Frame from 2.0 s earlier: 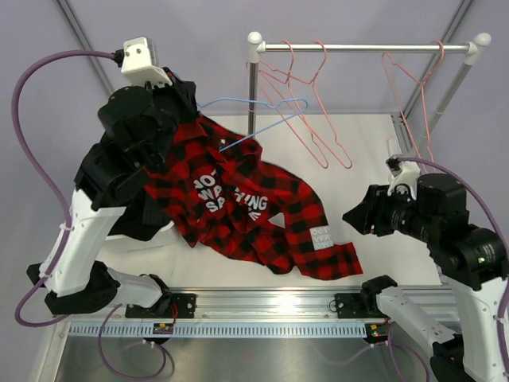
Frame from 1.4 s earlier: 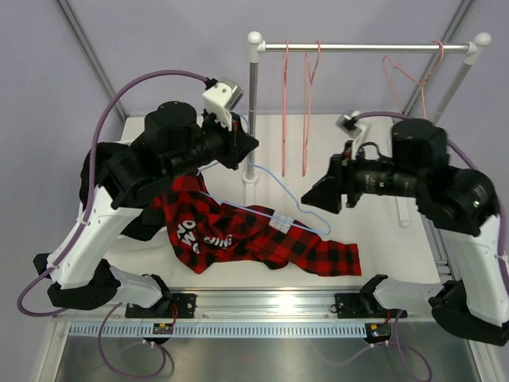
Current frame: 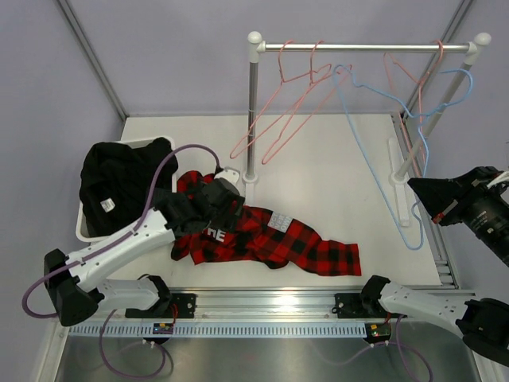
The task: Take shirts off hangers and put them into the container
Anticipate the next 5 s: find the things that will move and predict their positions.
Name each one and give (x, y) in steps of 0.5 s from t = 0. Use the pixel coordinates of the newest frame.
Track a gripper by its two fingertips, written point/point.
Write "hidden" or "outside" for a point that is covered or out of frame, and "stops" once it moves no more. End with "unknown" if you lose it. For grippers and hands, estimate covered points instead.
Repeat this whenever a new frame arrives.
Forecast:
red and black plaid shirt: (251, 232) (251, 232) (250, 232) (244, 223) (190, 164) (112, 116) (65, 119) (90, 138) (125, 172) (134, 187) (135, 186)
blue wire hanger: (400, 140) (379, 121) (383, 112) (360, 108) (361, 105) (363, 106) (361, 106) (360, 106) (361, 105) (363, 103) (366, 101)
robot's left gripper: (208, 211)/(231, 220) (223, 217)/(250, 224) (224, 233)/(248, 238) (236, 231)/(237, 231) (150, 130)/(151, 130) (59, 67)/(61, 66) outside outside (135, 175)/(136, 175) (134, 199)/(135, 198) (135, 203)/(138, 198)
robot's right gripper: (411, 177)/(411, 177) (380, 144)/(380, 144) (389, 130)/(389, 130) (367, 130)/(370, 131) (370, 139)/(408, 145) (367, 151)/(404, 153) (341, 160)/(376, 157) (341, 163)/(376, 159) (344, 164)/(379, 160) (348, 164)/(383, 159) (340, 175)/(372, 166)

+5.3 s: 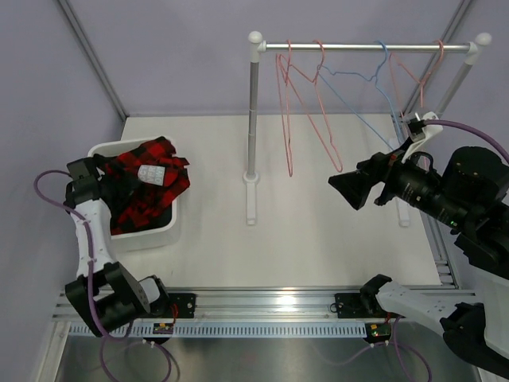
red and black plaid shirt: (135, 186) (128, 189) (120, 191) (113, 194) (111, 194) (111, 193) (108, 194) (104, 196) stops
white plastic bin: (130, 194) (125, 196) (119, 198) (114, 200) stops
robot's left gripper: (123, 208)/(140, 186) (114, 182)/(137, 166) (156, 188)/(156, 188) (130, 211)/(130, 211) (111, 207)/(128, 189) (88, 192)/(111, 167) (144, 177)/(175, 168) (160, 159)/(186, 164) (160, 163)/(178, 172) (155, 167)/(168, 174) (157, 167)/(157, 167)
robot's right gripper: (330, 176)/(356, 163) (321, 177)/(346, 162) (331, 175)/(357, 158) (331, 183)/(356, 166) (333, 183)/(359, 167) (329, 181)/(356, 167) (323, 184)/(350, 172) (330, 191)/(358, 177) (331, 191)/(358, 177) (334, 194)/(362, 179) (334, 194)/(362, 179)

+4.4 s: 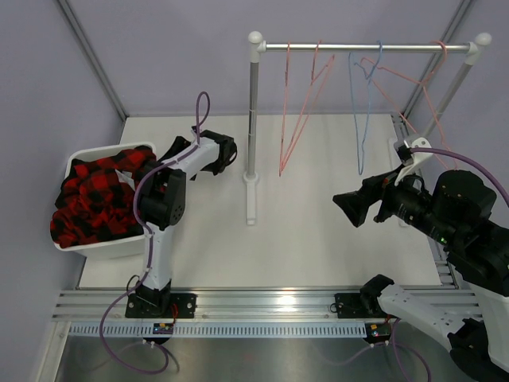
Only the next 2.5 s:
robot's left gripper: (155, 166)/(169, 174) (157, 167)/(157, 167) (153, 162)/(153, 162) (100, 178)/(100, 178) (116, 204)/(141, 196) (104, 198)/(132, 179)

